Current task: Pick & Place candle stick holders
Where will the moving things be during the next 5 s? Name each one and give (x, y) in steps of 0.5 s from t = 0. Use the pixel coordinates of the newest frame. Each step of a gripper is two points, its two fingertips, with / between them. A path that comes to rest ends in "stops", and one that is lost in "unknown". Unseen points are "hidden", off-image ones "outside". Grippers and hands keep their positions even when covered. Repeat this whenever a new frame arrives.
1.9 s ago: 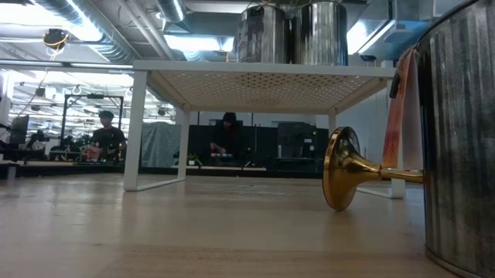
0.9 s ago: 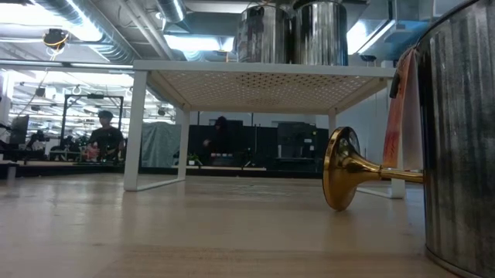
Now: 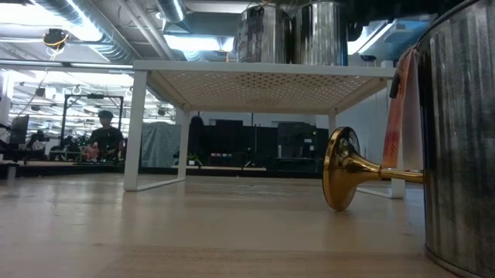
robot's right gripper: (310, 11)/(310, 12) (309, 42)/(309, 43) (312, 45)/(312, 46) (314, 49)/(313, 50) (307, 64)/(307, 65) (305, 65)/(305, 66) (305, 66)/(305, 67) (306, 66)/(305, 68) (306, 65)/(305, 68) (306, 63)/(305, 67) (311, 47)/(306, 59)

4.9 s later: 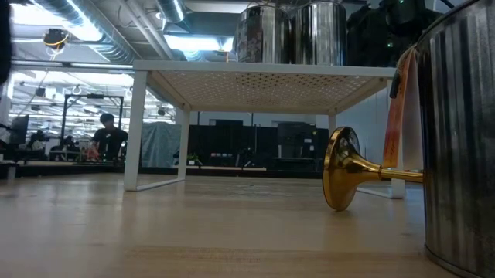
robot's right gripper: (309, 51)/(305, 62) (316, 36)/(310, 49) (337, 44)/(333, 56) (366, 12)/(352, 34) outside outside outside outside outside outside outside

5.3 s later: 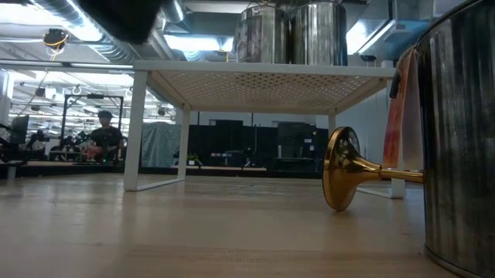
metal can with orange label: (483, 142) (483, 142) (483, 142) (474, 142) (461, 140) (449, 139) (425, 140) (403, 142) (382, 144) (354, 145) (288, 74)
robot's left gripper: outside (366, 49)/outside (401, 12)/outside (400, 60)/outside (392, 78)/outside (393, 86)/outside (389, 109)/outside (369, 142)/outside (367, 140)/(493, 95) (356, 149)/(457, 115) (328, 89)/(427, 1)
robot's right gripper: outside outside outside outside outside outside/(469, 125) outside/(453, 112) outside/(440, 111) outside/(431, 108) outside/(458, 124) outside

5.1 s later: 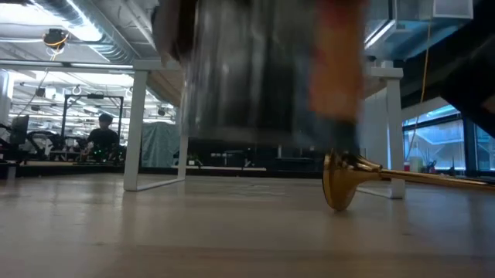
metal can with orange label: (272, 56) hidden (173, 13) (185, 23) (200, 35) stops
robot's left gripper: (307, 63)/outside outside (186, 5)/outside (209, 40)/(215, 15) (212, 56)/(220, 32) (213, 57)/(221, 32) (216, 54)/(224, 29) (215, 49)/(224, 22) (218, 27)/outside (222, 20)/outside outside

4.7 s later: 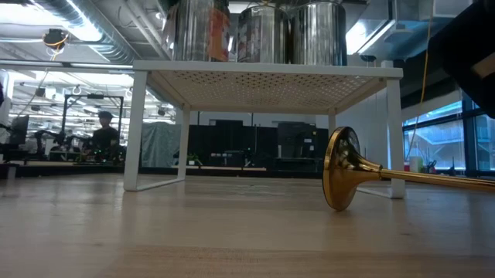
shiny ribbed metal can: (319, 36) (319, 36) (319, 36) (319, 36) (319, 36) (319, 36) (331, 36) stops
robot's left gripper: (229, 5)/outside (237, 0)/outside outside (257, 6)/(257, 6) (242, 27)/(242, 27) (244, 24)/(244, 24) (259, 21)/(259, 21) (256, 19)/(256, 19) (256, 9)/(256, 9) (262, 5)/(262, 5) (274, 14)/(274, 14)

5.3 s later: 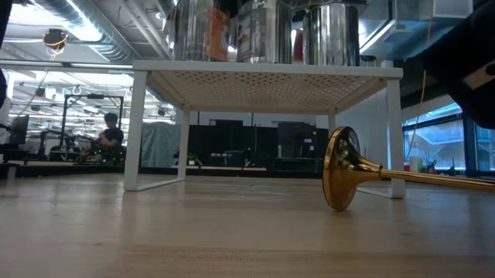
robot's left gripper: outside outside outside outside outside outside outside (404, 35)/(420, 32) (421, 51)/(434, 49) (422, 117)/(433, 126) (444, 67)/(461, 73)

